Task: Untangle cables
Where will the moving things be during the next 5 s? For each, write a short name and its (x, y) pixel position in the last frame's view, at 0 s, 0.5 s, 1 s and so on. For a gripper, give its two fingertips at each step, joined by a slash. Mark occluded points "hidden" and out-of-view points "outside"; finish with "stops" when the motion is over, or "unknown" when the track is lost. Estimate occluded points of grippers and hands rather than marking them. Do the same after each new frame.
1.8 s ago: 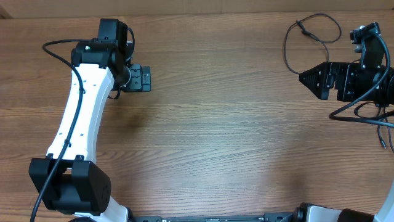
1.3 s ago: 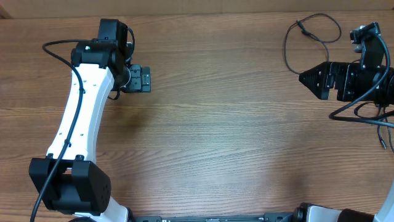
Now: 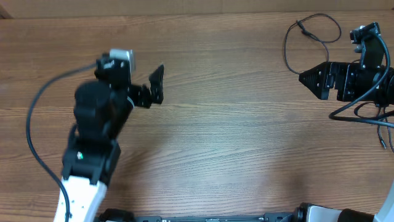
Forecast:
robot's left gripper: (125, 62)/(161, 68) (117, 96)/(152, 102) (105, 118)/(139, 119) (107, 130)/(140, 130) stops
robot's right gripper: (302, 78)/(333, 78) (302, 78)/(333, 78) (302, 78)/(333, 78) (302, 78)/(333, 78) (302, 78)/(333, 78) (302, 78)/(333, 78) (302, 78)/(333, 78) (307, 79)/(340, 80) (314, 81)/(351, 82) (319, 55)/(359, 50) (295, 66)/(330, 47)

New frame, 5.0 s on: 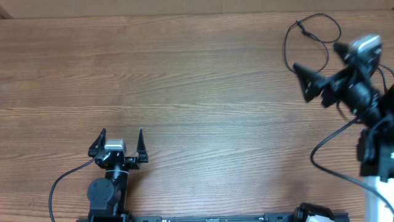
robot's right gripper: (295, 66)/(330, 47) (277, 101)/(309, 77) (264, 126)/(293, 104) (260, 134)/(288, 114) (262, 133)/(291, 115) (263, 132)/(293, 119) (276, 126)/(308, 122) (281, 125)/(314, 122) (285, 123)/(318, 123) stops

